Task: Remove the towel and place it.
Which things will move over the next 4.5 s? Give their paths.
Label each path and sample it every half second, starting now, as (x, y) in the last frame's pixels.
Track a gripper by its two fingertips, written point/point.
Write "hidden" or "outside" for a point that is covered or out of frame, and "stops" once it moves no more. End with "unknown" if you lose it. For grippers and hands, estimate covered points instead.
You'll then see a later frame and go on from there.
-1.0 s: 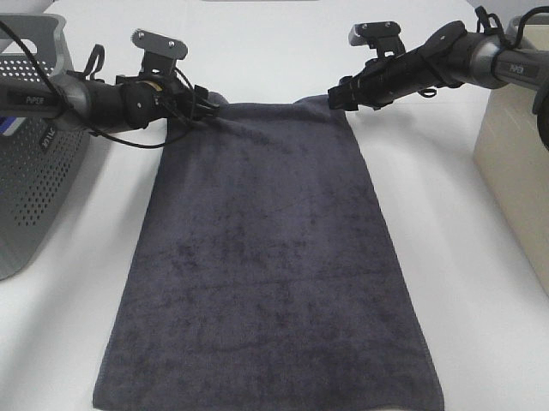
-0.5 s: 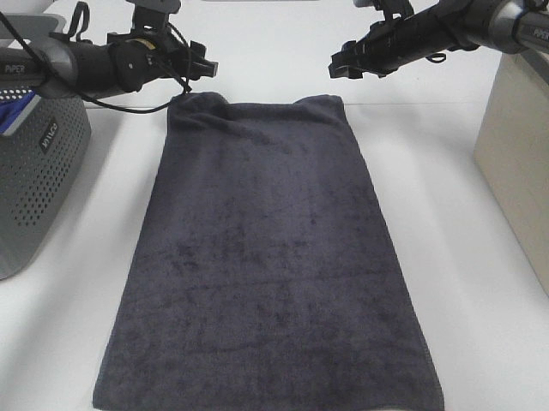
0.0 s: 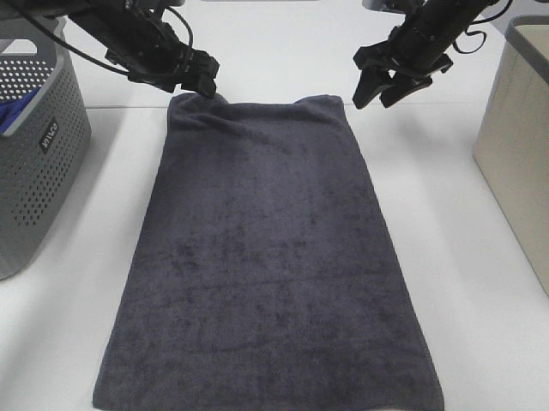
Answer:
left gripper: (208, 95)/(217, 68) (143, 117)/(189, 117) (91, 54)/(148, 60) outside outside outside outside outside outside outside
right gripper: (358, 107)/(385, 105) (382, 75)/(416, 79) (441, 63)/(483, 64) outside outside outside outside outside outside outside

